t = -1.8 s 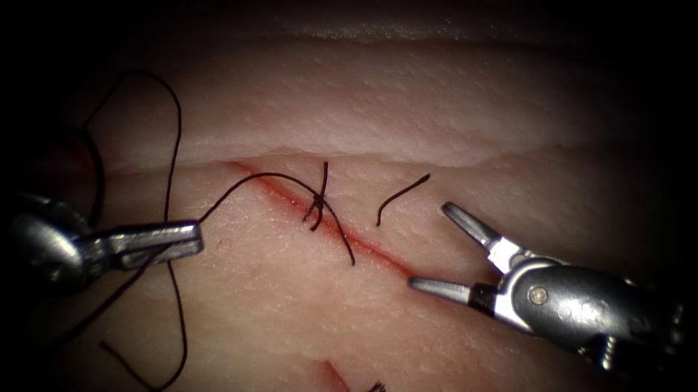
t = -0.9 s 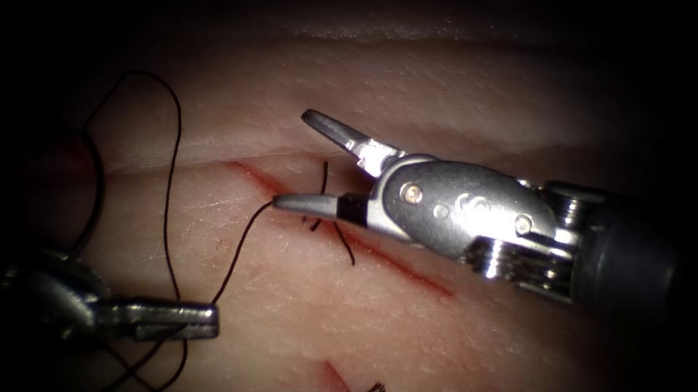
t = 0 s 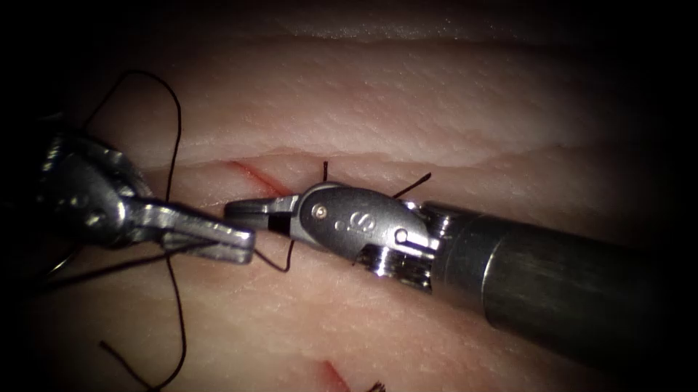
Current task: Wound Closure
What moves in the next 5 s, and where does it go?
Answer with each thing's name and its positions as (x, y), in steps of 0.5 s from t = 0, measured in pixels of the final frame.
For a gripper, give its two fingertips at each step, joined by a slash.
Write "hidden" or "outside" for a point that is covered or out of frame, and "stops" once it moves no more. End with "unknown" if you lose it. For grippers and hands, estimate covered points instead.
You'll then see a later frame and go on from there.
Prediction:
black suture thread: (180, 234) (178, 207) (183, 212) (188, 211) (194, 221) (206, 240) (209, 246) (198, 244) (198, 239) (200, 235) (203, 232)
left gripper: (253, 240)/(250, 255) (281, 162)/(280, 176) (301, 168)/(300, 181) (296, 166)/(295, 178) (298, 199)/(298, 210) (306, 267)/(305, 280) (310, 271)/(309, 284) (340, 231)/(339, 245) (347, 206)/(344, 219) (346, 198)/(343, 211) (345, 194)/(341, 207)
right gripper: (227, 207)/(226, 216) (246, 248)/(245, 257) (236, 241)/(236, 250) (238, 220)/(234, 281) (285, 178)/(271, 256) (328, 151)/(306, 207) (326, 162)/(305, 206) (289, 215)/(275, 255) (276, 229)/(269, 292) (277, 229)/(272, 298) (280, 229)/(276, 298)

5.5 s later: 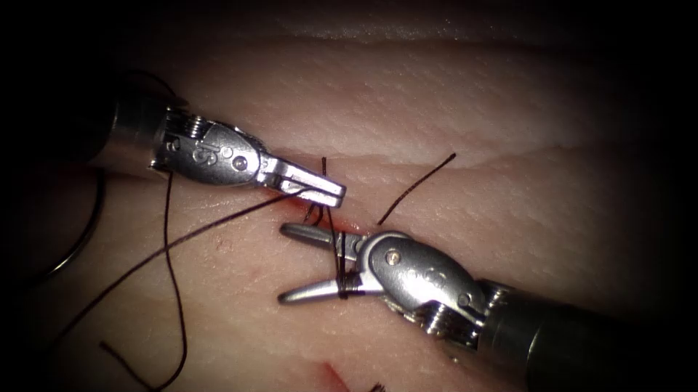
black suture thread: (205, 229) (200, 220) (205, 231) (197, 225) (188, 218) (189, 223) (190, 229) (192, 241) (195, 252) stops
left gripper: (345, 191)/(340, 203) (343, 160)/(340, 172) (359, 176)/(355, 188) (346, 199)/(342, 211) (328, 223)/(326, 235) (329, 254)/(327, 266) (330, 284)/(327, 297) (356, 264)/(354, 277) (379, 245)/(377, 258) (385, 234)/(383, 247) (379, 237)/(378, 250)
right gripper: (282, 229)/(279, 298) (282, 232)/(280, 302) (299, 226)/(293, 297) (311, 219)/(298, 289) (321, 215)/(301, 279) (328, 217)/(308, 267) (335, 219)/(314, 256) (372, 209)/(338, 237) (403, 201)/(360, 220) (407, 200)/(369, 208) (391, 196)/(378, 200)

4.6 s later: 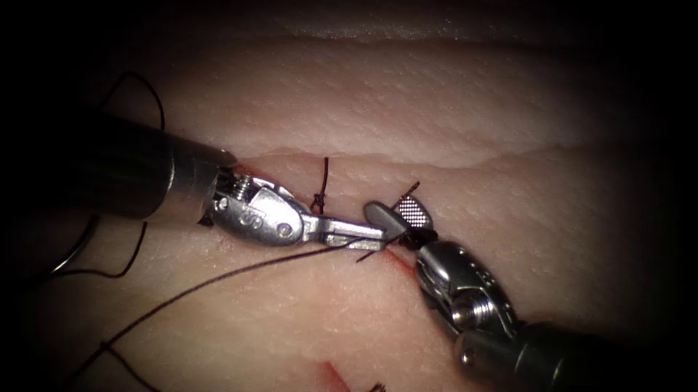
black suture thread: (200, 252) (197, 253) (188, 233) (196, 203) (195, 188) (193, 174) (192, 163) (191, 167) (197, 177) stops
left gripper: (385, 234)/(383, 247) (377, 237)/(376, 250) (361, 193)/(359, 205) (381, 114)/(378, 126) (380, 89)/(377, 101) (379, 64)/(376, 76) (377, 45)/(374, 57) (373, 49)/(370, 61) outside outside outside
right gripper: (406, 199)/(368, 206) (387, 195)/(381, 198) (362, 209)/(356, 213) (362, 222)/(354, 226) (358, 226)/(350, 230) (354, 229)/(346, 233) (351, 234)/(342, 238) (350, 252)/(342, 255) (352, 290)/(343, 295) (354, 283)/(346, 286) (342, 282)/(333, 286)

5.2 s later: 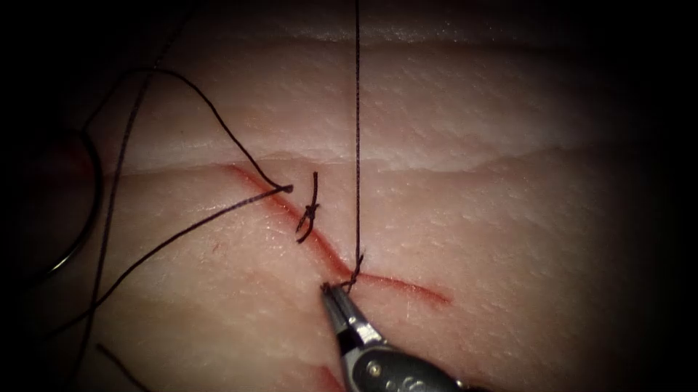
black suture thread: (194, 176) (215, 184) (217, 186) (219, 188) (221, 188) (222, 183) (222, 178) (228, 174) (231, 177) (231, 182) (228, 192)
left gripper: outside (348, 30)/(347, 42) (341, 100)/(340, 114) (334, 170)/(333, 186) (330, 209)/(328, 225) (329, 202)/(327, 217) (327, 194)/(326, 209) (332, 183)/(331, 197) (332, 191)/(330, 205) (328, 199)/(327, 213) (312, 228)/(311, 241)
right gripper: (333, 284)/(324, 287) (342, 281)/(281, 329) (342, 241)/(303, 273) (342, 201)/(325, 217) (341, 177)/(337, 184) (336, 179)/(333, 187) (332, 181)/(330, 190) (326, 241)/(327, 251) (324, 265)/(347, 307) (319, 275)/(351, 329) (328, 274)/(346, 305)

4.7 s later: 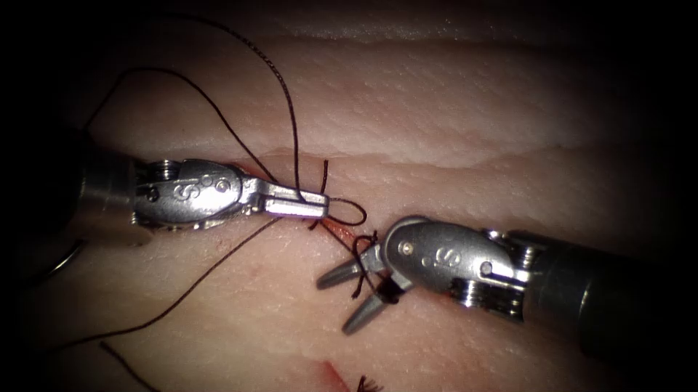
black suture thread: (231, 183) (227, 198) (220, 223) (215, 248) (229, 250) (231, 255) (233, 254) (243, 242) (226, 240) (237, 212) (237, 197)
left gripper: (327, 200)/(326, 213) (302, 246)/(300, 259) (253, 319)/(250, 327) (200, 391)/(196, 391) outside outside outside (287, 391)/(281, 391) (412, 289)/(407, 307) (440, 195)/(435, 212) (438, 142)/(435, 157)
right gripper: (318, 284)/(347, 331) (334, 267)/(346, 288) (349, 246)/(354, 256) (359, 225)/(364, 235) (357, 218)/(361, 226) (354, 215)/(357, 224) (366, 190)/(379, 242) (446, 176)/(444, 246) (455, 198)/(442, 231) (393, 200)/(385, 218) (357, 194)/(351, 203)

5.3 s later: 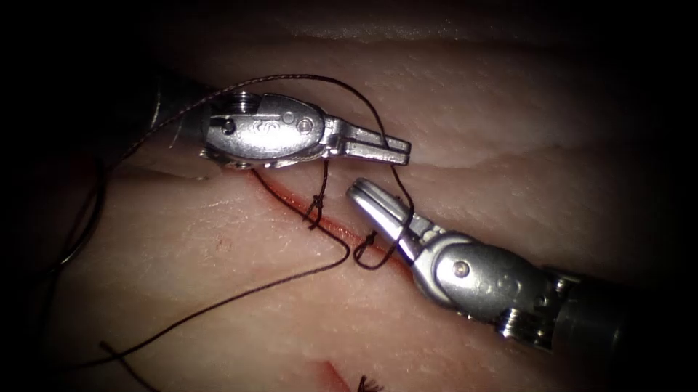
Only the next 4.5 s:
black suture thread: (227, 200) (218, 211) (218, 214) (219, 217) (219, 220) (217, 219) (222, 191) (224, 188) stops
left gripper: (410, 147)/(408, 160) (365, 223)/(363, 235) (369, 229)/(367, 241) (373, 234)/(371, 247) (377, 240)/(375, 253) (365, 237)/(363, 250) (366, 121)/(364, 134) (380, 81)/(378, 89) (394, 40)/(392, 45) (408, 0)/(406, 0)
right gripper: (358, 183)/(351, 192) (375, 196)/(368, 205) (384, 199)/(365, 207) (393, 203)/(363, 209) (401, 206)/(361, 211) (371, 203)/(364, 207) (363, 223)/(356, 228) (360, 236)/(352, 240) (357, 248)/(348, 252) (353, 260)/(345, 265)

